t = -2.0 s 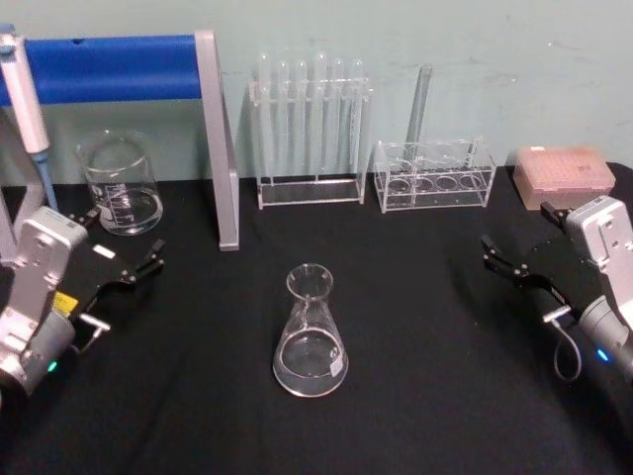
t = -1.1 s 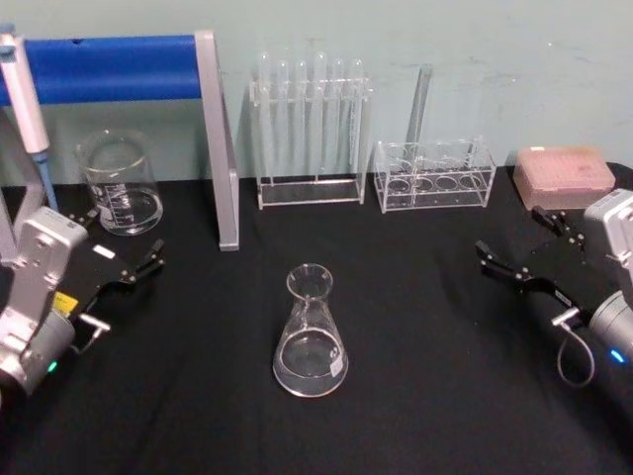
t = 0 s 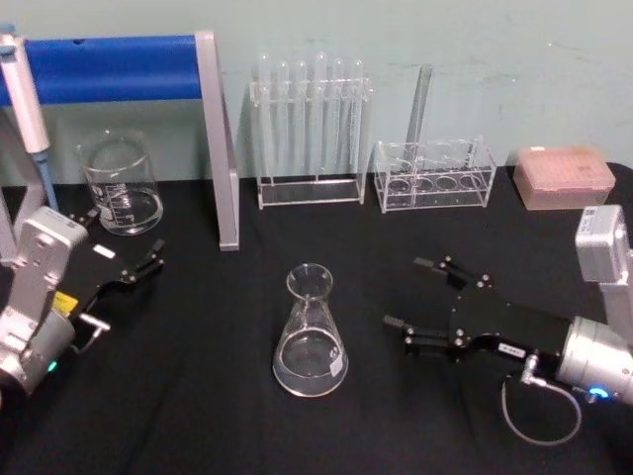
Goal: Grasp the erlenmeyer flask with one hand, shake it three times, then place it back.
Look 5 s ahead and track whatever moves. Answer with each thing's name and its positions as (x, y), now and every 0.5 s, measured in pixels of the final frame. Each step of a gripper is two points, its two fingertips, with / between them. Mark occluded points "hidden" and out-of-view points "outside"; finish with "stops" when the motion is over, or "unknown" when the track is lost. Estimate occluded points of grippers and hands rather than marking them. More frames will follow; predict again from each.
glass erlenmeyer flask: (311, 334) (311, 334) (311, 334) (311, 334) (311, 334) (311, 334) (311, 334) (311, 334) (309, 326) (304, 305) (353, 275)
robot's right gripper: (392, 320)/(423, 266) (354, 337)/(379, 280) (318, 326)/(344, 273) (299, 320)/(326, 270) (296, 322)/(323, 273) (295, 323)/(323, 273) (295, 323)/(323, 273) (298, 316)/(318, 278) (302, 308)/(315, 285) (294, 298)/(307, 276) (332, 227)/(353, 208)

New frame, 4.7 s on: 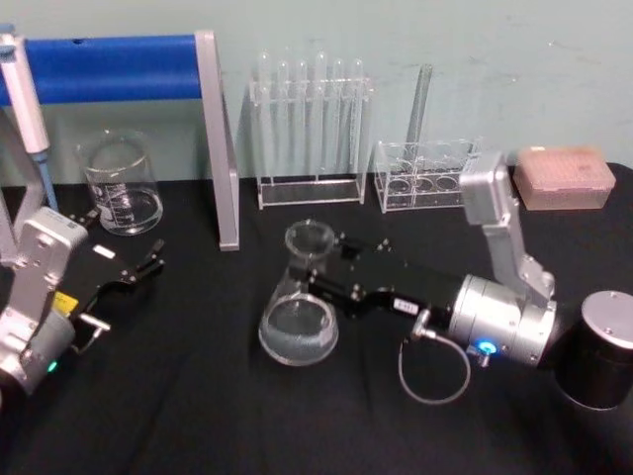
glass erlenmeyer flask: (302, 297) (388, 260) (445, 233) (384, 247) (324, 261) (310, 266) (459, 240) (421, 243) (314, 252) (352, 242) (494, 224)
robot's right gripper: (297, 268)/(313, 247) (373, 207)/(397, 191) (463, 195)/(492, 186) (403, 199)/(431, 187) (237, 253)/(259, 229) (283, 232)/(308, 212) (469, 202)/(499, 192) (440, 202)/(469, 191) (281, 228)/(304, 209) (334, 201)/(359, 185) (494, 187)/(524, 178)

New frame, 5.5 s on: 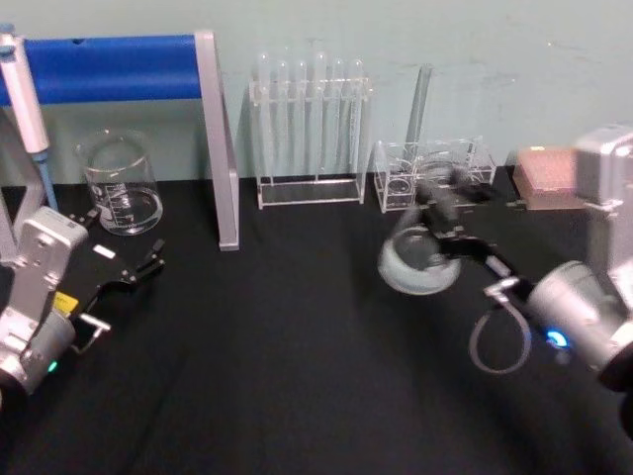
glass erlenmeyer flask: (424, 229) (434, 227) (444, 226) (474, 225) (458, 228) (361, 237) (332, 244) (333, 256) (334, 281) (333, 305) (329, 312)
robot's right gripper: (438, 192)/(466, 180) (276, 234)/(300, 214) (333, 208)/(358, 191) (499, 187)/(529, 179) (476, 189)/(506, 180) (346, 205)/(371, 190) (326, 210)/(350, 192) (327, 221)/(349, 203) (329, 250)/(349, 230) (324, 279)/(342, 258) (323, 285)/(340, 264)

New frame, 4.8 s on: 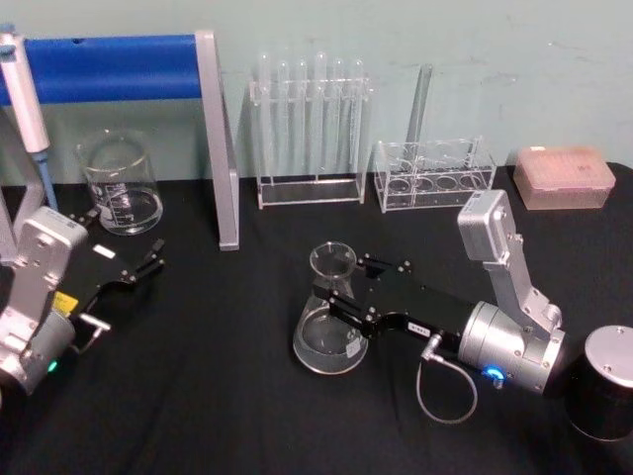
glass erlenmeyer flask: (330, 312) (327, 314) (325, 317) (322, 320) stops
robot's right gripper: (324, 284)/(341, 263) (321, 285)/(338, 265) (316, 289)/(333, 269) (313, 292)/(330, 272) (312, 294)/(329, 274) (313, 295)/(330, 275) (313, 296)/(330, 276) (306, 306)/(337, 269) (303, 309)/(341, 266) (304, 310)/(342, 267) (310, 317)/(348, 273)

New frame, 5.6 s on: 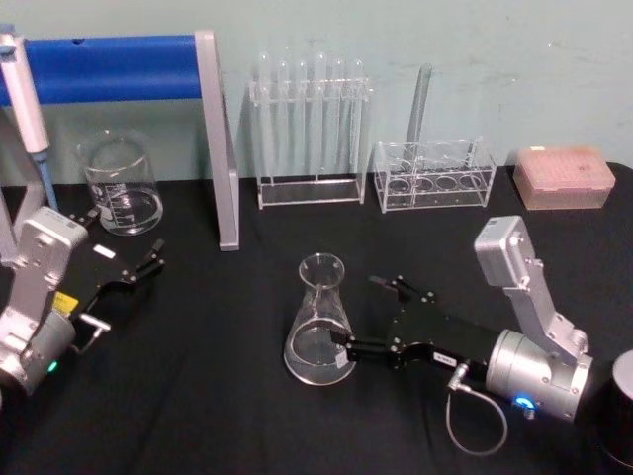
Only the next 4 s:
robot's right gripper: (339, 332)/(376, 285) (381, 295)/(425, 257) (393, 246)/(444, 219) (408, 226)/(463, 210) (412, 246)/(466, 232) (413, 253)/(466, 238) stops

